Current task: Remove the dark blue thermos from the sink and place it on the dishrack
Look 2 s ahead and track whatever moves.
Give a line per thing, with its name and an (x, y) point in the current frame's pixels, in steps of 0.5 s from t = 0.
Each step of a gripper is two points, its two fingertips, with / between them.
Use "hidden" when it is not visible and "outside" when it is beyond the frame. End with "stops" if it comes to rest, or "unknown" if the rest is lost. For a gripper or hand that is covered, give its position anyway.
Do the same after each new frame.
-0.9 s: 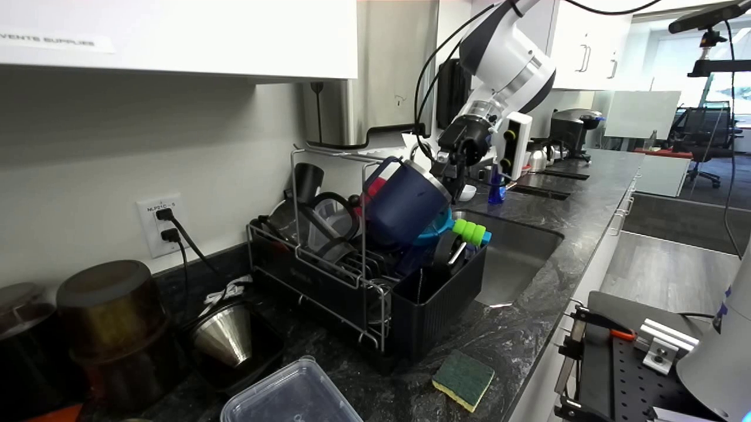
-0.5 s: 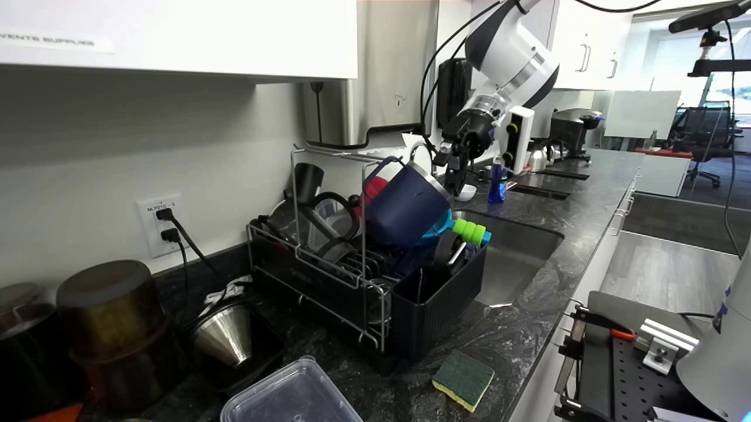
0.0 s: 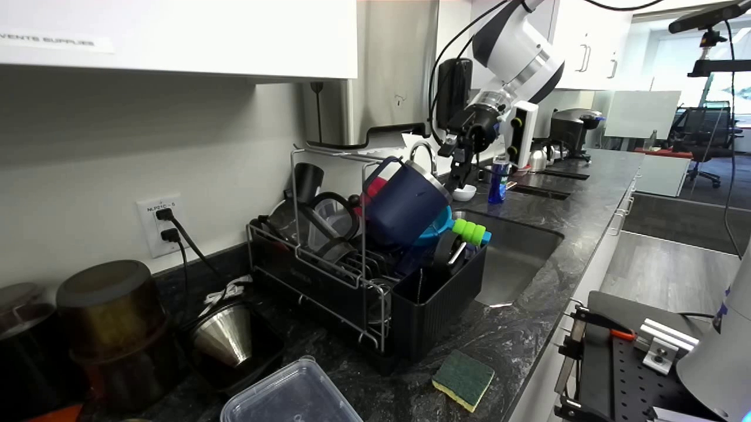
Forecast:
gripper: (446, 194)/(445, 160) (453, 189)/(452, 156) (461, 183)/(460, 153) (470, 179)/(469, 154) (474, 178)/(472, 160)

